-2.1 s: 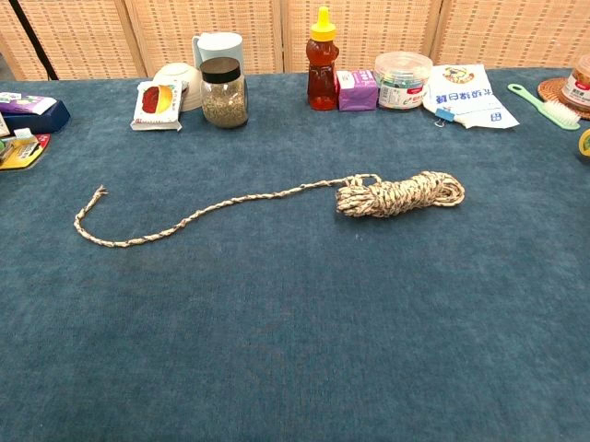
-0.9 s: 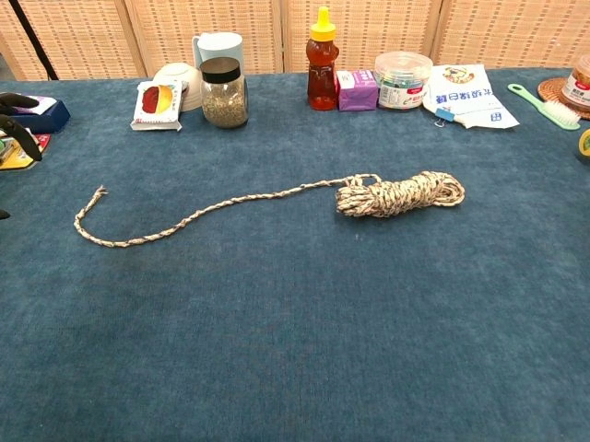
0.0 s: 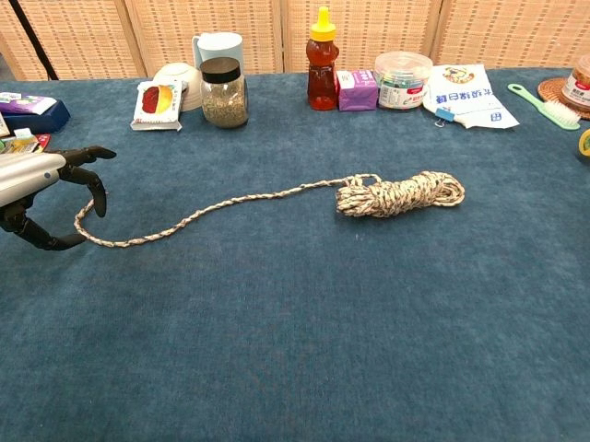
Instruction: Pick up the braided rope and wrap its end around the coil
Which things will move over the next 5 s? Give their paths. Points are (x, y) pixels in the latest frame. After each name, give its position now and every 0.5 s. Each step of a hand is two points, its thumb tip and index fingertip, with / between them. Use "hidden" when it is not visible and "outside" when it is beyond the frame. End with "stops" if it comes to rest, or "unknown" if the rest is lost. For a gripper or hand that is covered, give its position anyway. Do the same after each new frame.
left robot hand: (85, 238)/(101, 215) (91, 238)/(103, 223) (93, 243)/(102, 229) (95, 242)/(102, 233) (95, 239)/(100, 234) (90, 225)/(95, 221) (79, 192)/(86, 188) (65, 184)/(70, 180) (58, 181)/(64, 178) (63, 157)/(69, 154) (69, 132)/(75, 128)

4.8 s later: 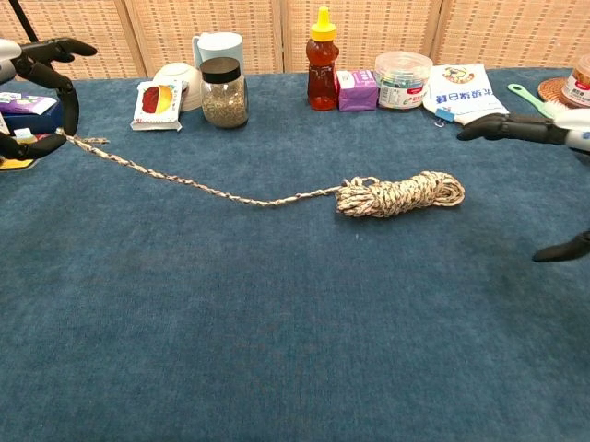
braided rope: (337, 189) (337, 188) (337, 188) (336, 186) (331, 183) (328, 168) (325, 151) (313, 105) (314, 118) (316, 128) (323, 155)
left robot hand: (65, 138)/(70, 134) (75, 124)/(81, 121) (83, 125)/(90, 121) (83, 121)/(88, 117) (77, 120)/(82, 116) (70, 110)/(76, 106) (111, 102)/(116, 98) (150, 133)/(157, 129) (163, 129)/(170, 125) (213, 21)/(220, 13) outside
right robot hand: (535, 258)/(458, 137) (433, 232)/(377, 137) (416, 223)/(374, 155) (405, 203)/(379, 163) (395, 192)/(383, 174) (390, 175)/(378, 157) (375, 152)/(361, 129) (346, 94)/(343, 67) (355, 99)/(358, 79) (340, 138)/(339, 116) (333, 174)/(328, 154)

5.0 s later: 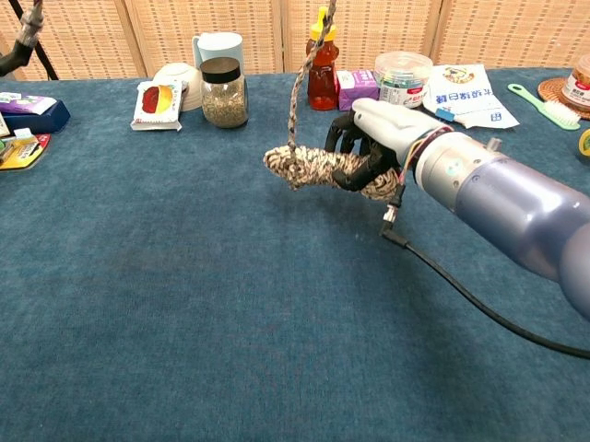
braided rope: (323, 155) (312, 179) (306, 180) (299, 151) (297, 89) (312, 46) (328, 28) (350, 11) (331, 5) (356, 5) (372, 43)
left robot hand: outside outside outside outside (236, 25)/(244, 18) (230, 88)/(236, 83) (206, 114)/(211, 110) (197, 132)/(202, 127) (200, 140)/(205, 136) (203, 134)/(207, 129) (185, 116)/(190, 111)
right robot hand: (333, 174)/(328, 154) (322, 201)/(313, 180) (321, 198)/(307, 172) (318, 164)/(303, 132) (313, 95)/(308, 61) (313, 33)/(320, 13) (343, 9)/(349, 2) outside outside outside (401, 56)/(404, 36)

